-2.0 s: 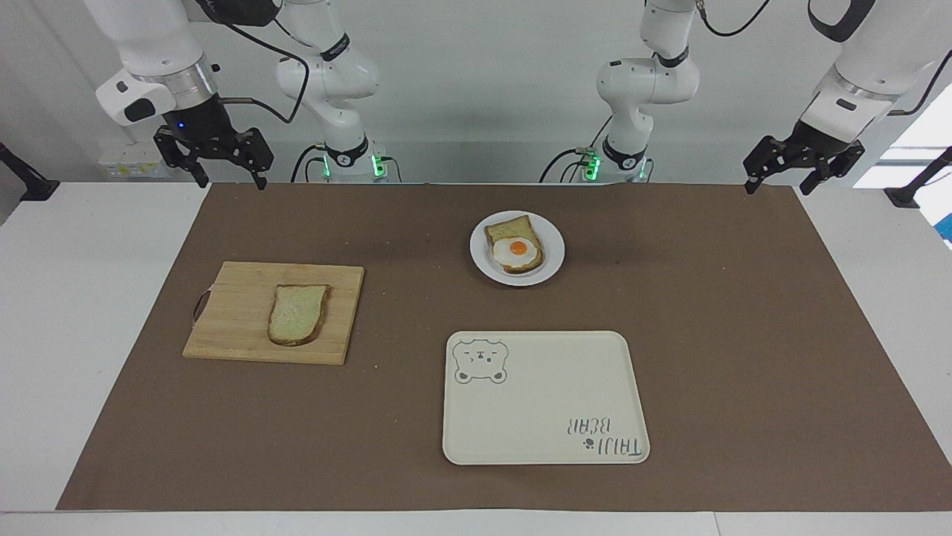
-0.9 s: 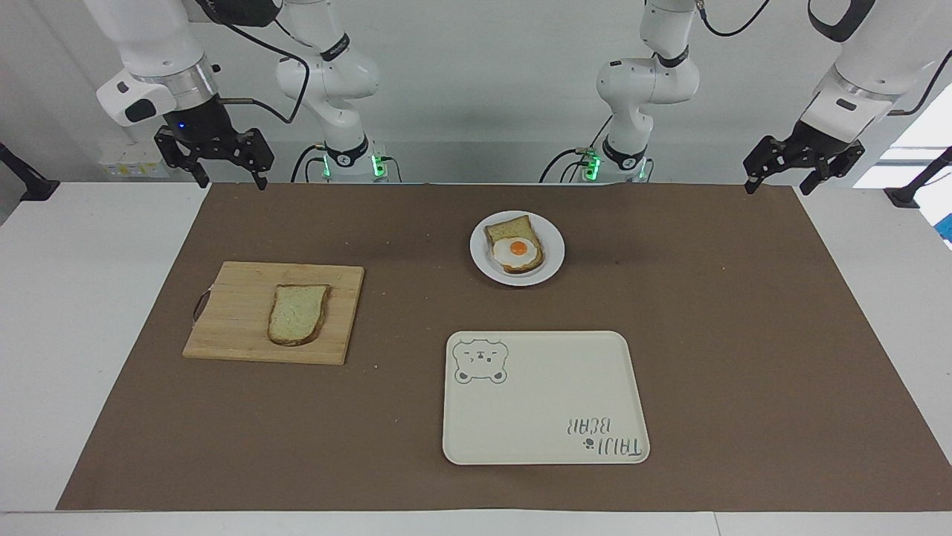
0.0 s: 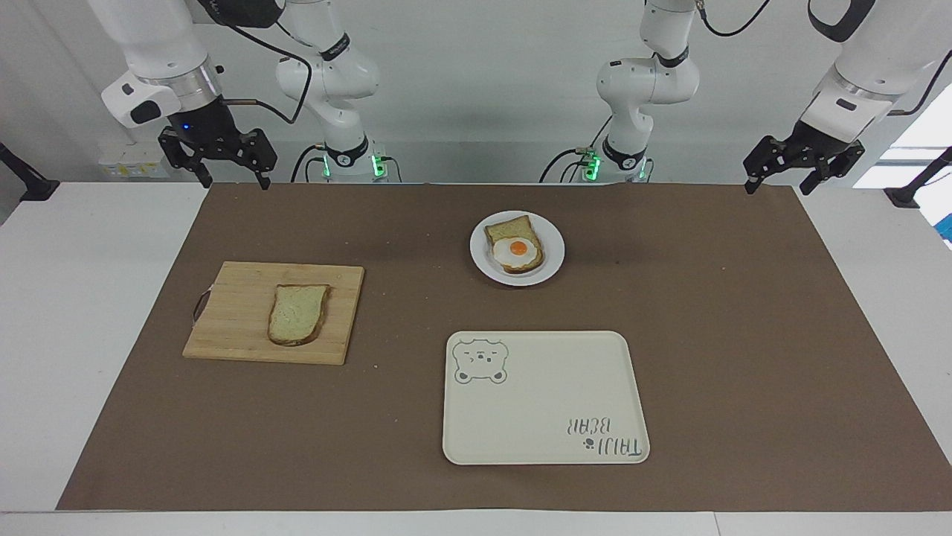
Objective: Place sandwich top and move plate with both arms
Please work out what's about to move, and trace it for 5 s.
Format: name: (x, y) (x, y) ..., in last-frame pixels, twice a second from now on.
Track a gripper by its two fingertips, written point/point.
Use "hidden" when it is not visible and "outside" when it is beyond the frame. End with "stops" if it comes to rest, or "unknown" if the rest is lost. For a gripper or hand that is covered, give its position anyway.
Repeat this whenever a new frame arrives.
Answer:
robot's right gripper: (210, 184)/(264, 185) (210, 184)/(264, 185) (210, 184)/(264, 186) (211, 190)/(265, 191) (218, 210)/(271, 209) (239, 269)/(288, 265) (244, 318)/(288, 314) (248, 336)/(290, 327) (254, 337)/(294, 329) (269, 336)/(290, 332) (274, 335)/(284, 333)

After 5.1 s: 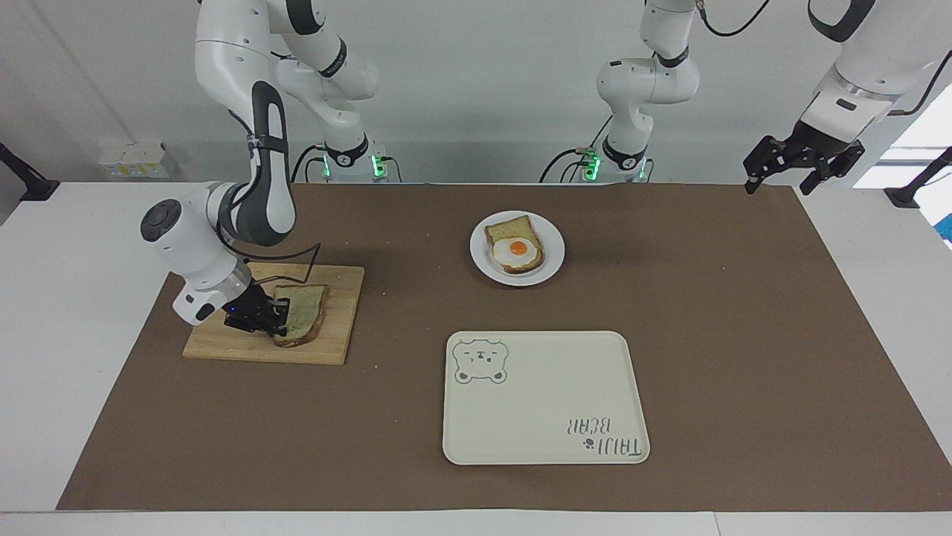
plain bread slice: (299, 314) (299, 312) (305, 291) (362, 263) (432, 243) (488, 233) (522, 240) (525, 248) stops
robot's right gripper: (276, 335)/(282, 334) (276, 332)/(282, 330) (280, 306)/(287, 304) (343, 279)/(349, 277) (411, 259)/(417, 258) (470, 248)/(476, 246) (510, 255)/(515, 252) (512, 261)/(517, 259) (499, 268)/(513, 263) (464, 285)/(501, 272) (398, 300)/(441, 290)

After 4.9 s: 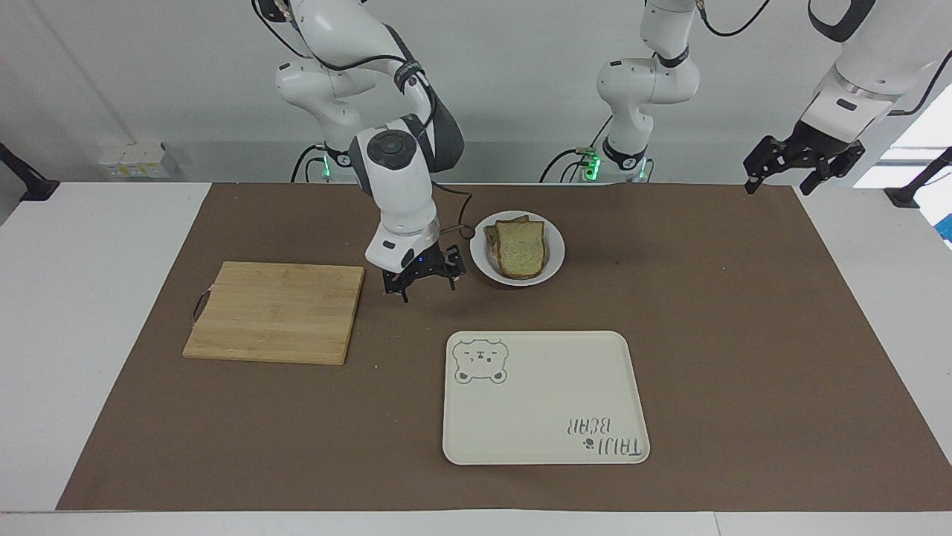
robot's left gripper: (752, 189)/(803, 190) (752, 189)/(803, 190) (752, 189)/(803, 190) (752, 189)/(803, 190) (749, 187)/(800, 187) (700, 188)/(741, 197) (650, 209)/(681, 226) (600, 235)/(629, 251) (553, 244)/(577, 256) (550, 244)/(567, 253) (545, 242)/(556, 248)
robot's right gripper: (407, 299)/(450, 288) (350, 285)/(399, 279) (306, 254)/(360, 251) (259, 217)/(316, 218) (224, 184)/(280, 188) (184, 171)/(235, 177) (178, 177)/(231, 182) (221, 175)/(274, 179) stops

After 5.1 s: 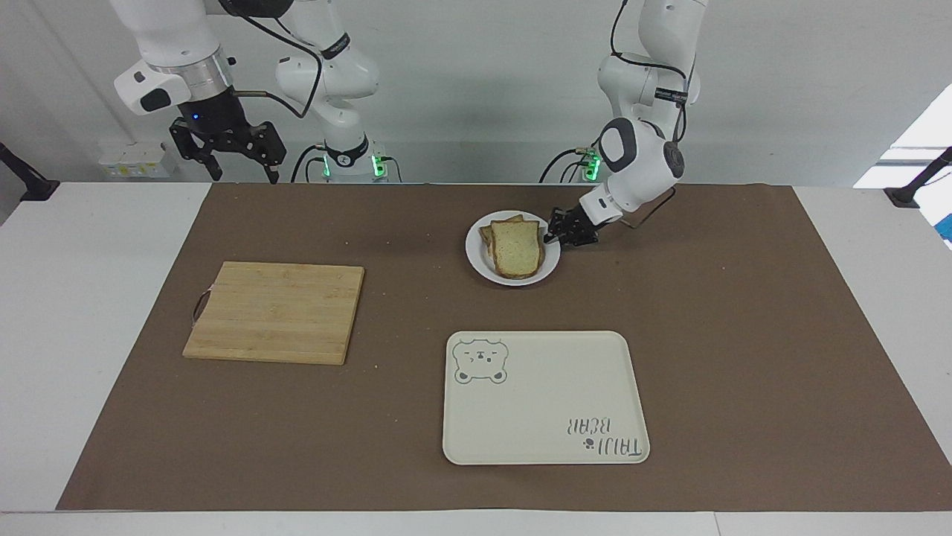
plain bread slice: (515, 249) (515, 247) (525, 254) (539, 260) (551, 266) (556, 287) (557, 323) (545, 353) (541, 378) (550, 386) (550, 386)
white round plate: (513, 249) (512, 248) (523, 254) (538, 260) (549, 265) (554, 287) (554, 320) (543, 348) (538, 374) (544, 383) (544, 383)
toast slice with egg topping: (510, 244) (510, 244) (522, 250) (536, 255) (546, 260) (552, 281) (551, 314) (540, 342) (535, 368) (543, 377) (543, 377)
robot's left gripper: (544, 242)/(554, 247) (544, 244)/(550, 247) (561, 251)/(563, 252) (579, 253)/(580, 254) (593, 260)/(594, 261) (601, 280)/(601, 281) (604, 308)/(604, 309) (592, 338)/(593, 338) (584, 361)/(585, 361) (614, 366)/(631, 369) (663, 324)/(698, 326)

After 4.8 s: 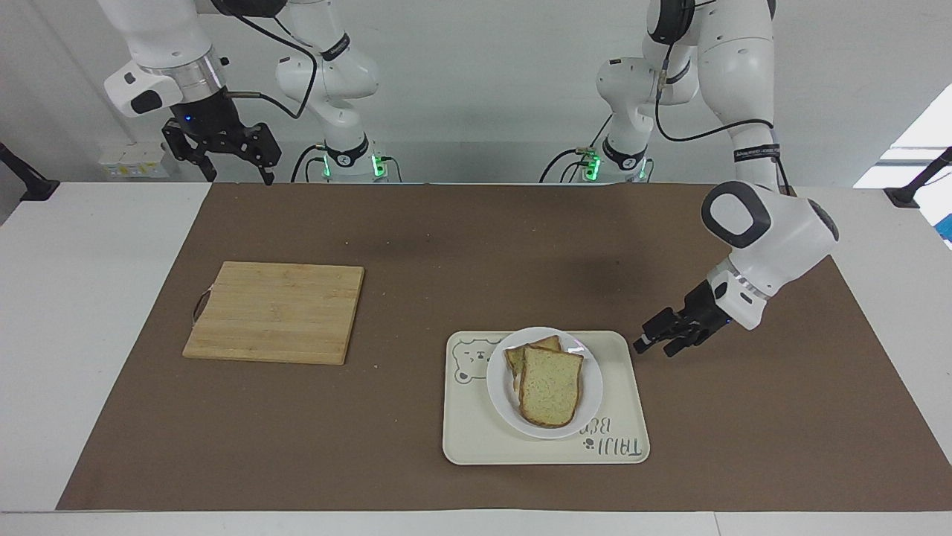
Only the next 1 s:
robot's left gripper: (641, 348)/(669, 351) (695, 287)/(740, 289) (720, 219)/(769, 221)

